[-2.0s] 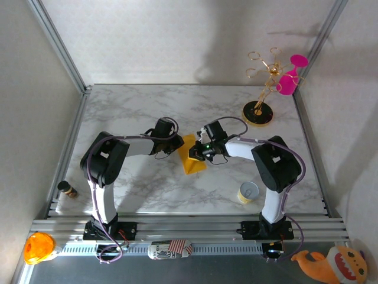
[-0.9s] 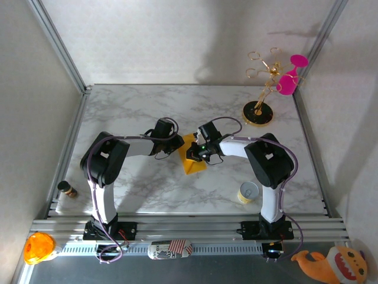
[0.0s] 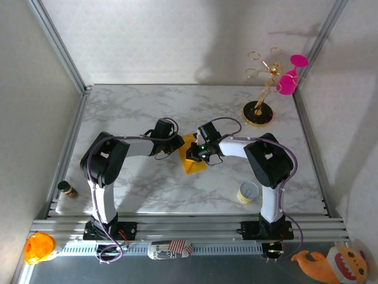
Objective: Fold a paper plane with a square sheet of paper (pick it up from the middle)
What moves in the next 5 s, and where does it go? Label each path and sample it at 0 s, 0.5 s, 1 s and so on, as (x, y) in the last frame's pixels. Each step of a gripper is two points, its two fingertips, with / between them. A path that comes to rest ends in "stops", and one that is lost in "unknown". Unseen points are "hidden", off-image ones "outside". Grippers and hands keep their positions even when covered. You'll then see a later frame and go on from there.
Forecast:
robot's left gripper: (181, 144)/(183, 143) (181, 144)/(183, 143) (181, 144)/(183, 143) (181, 144)/(183, 143) (180, 144)/(183, 143) (167, 133)/(170, 129) (171, 143)/(174, 141) (183, 155)/(183, 155) (184, 155)/(184, 155) (183, 156)/(183, 156) (184, 153)/(184, 153)

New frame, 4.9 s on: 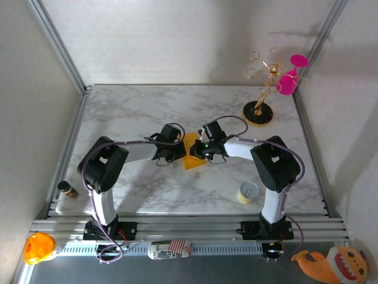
robot's left gripper: (184, 154)/(184, 154) (185, 152)/(185, 152) (183, 154)/(185, 153) (190, 161)/(191, 160) (190, 163)/(190, 162) (189, 164)/(189, 164) (189, 164)/(189, 163) (191, 163)/(191, 163) (187, 167)/(187, 167) (184, 165)/(184, 164) (188, 163)/(188, 163)

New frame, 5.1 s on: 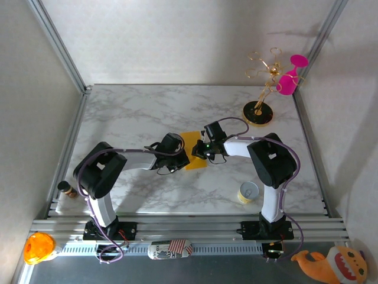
robot's left gripper: (188, 163)/(188, 163) (188, 163)/(188, 163) (188, 163)/(188, 163) (189, 164)/(189, 164) (188, 166)/(188, 166) (188, 165)/(188, 165) (187, 166)/(187, 166) (189, 160)/(191, 158) (188, 154)/(189, 153) (185, 156)/(185, 156) (186, 156)/(186, 156)
robot's right gripper: (193, 155)/(193, 155) (193, 154)/(194, 154) (191, 159)/(191, 159) (191, 159)/(191, 159) (191, 159)/(191, 159) (191, 159)/(191, 159) (200, 149)/(200, 149) (206, 138)/(207, 139) (201, 148)/(206, 152) (196, 151)/(201, 154) (195, 151)/(199, 154)

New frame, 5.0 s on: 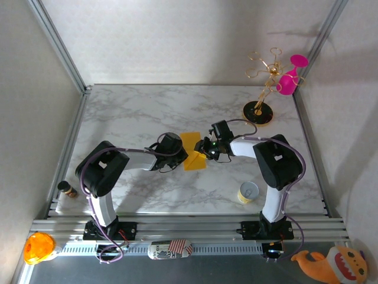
orange folded paper: (193, 151) (193, 151) (191, 150) (189, 138) (187, 132) (187, 132) (186, 134) (169, 131) (161, 134) (165, 144) (167, 143)
robot's left gripper: (186, 156)/(186, 156) (186, 156)/(186, 156) (184, 155)/(185, 154) (168, 146)/(178, 136) (177, 142)/(184, 131) (182, 137)/(184, 132) (181, 137)/(181, 137) (167, 131)/(167, 131) (165, 139)/(166, 139) (175, 149)/(184, 150) (147, 138)/(162, 130)
robot's right gripper: (195, 151)/(199, 154) (193, 152)/(196, 154) (193, 152)/(194, 152) (192, 139)/(192, 139) (190, 133)/(190, 133) (191, 132)/(191, 133) (197, 130)/(201, 134) (215, 120)/(230, 125) (225, 118)/(241, 123) (227, 117)/(242, 122) (198, 134)/(210, 136)

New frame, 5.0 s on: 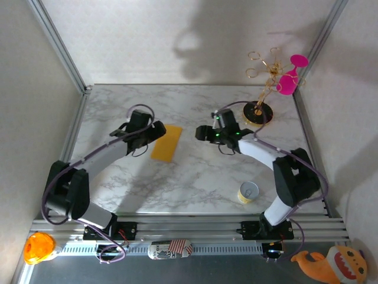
orange folded paper: (167, 143) (167, 143) (176, 148) (184, 151) stops
robot's left gripper: (146, 138)/(161, 129) (126, 148)/(140, 135) (129, 149)/(143, 136) (141, 149)/(155, 137) (162, 160)/(173, 149) (171, 166)/(178, 160) (177, 164)/(181, 160) (178, 157)/(181, 154) (178, 153)/(178, 153) stops
robot's right gripper: (197, 134)/(209, 136) (160, 148)/(170, 148) (162, 154)/(171, 152) (182, 158)/(191, 155) (184, 149)/(192, 150) (185, 154)/(193, 155) (186, 154)/(193, 155) (186, 154)/(193, 155) (187, 154)/(194, 155) (185, 146)/(197, 142) (180, 166)/(189, 154)

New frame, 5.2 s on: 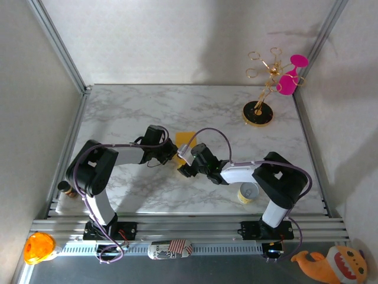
orange folded paper: (186, 150) (186, 150) (184, 150) (181, 156) (184, 157) stops
robot's left gripper: (178, 152)/(178, 152) (178, 152)/(178, 152) (172, 154)/(176, 150) (172, 142)/(175, 140) (176, 147)/(177, 147) stops
robot's right gripper: (180, 166)/(188, 155) (181, 162)/(186, 155) (182, 162)/(182, 162) (178, 172)/(178, 172) (180, 169)/(180, 169) (183, 162)/(183, 161) stops

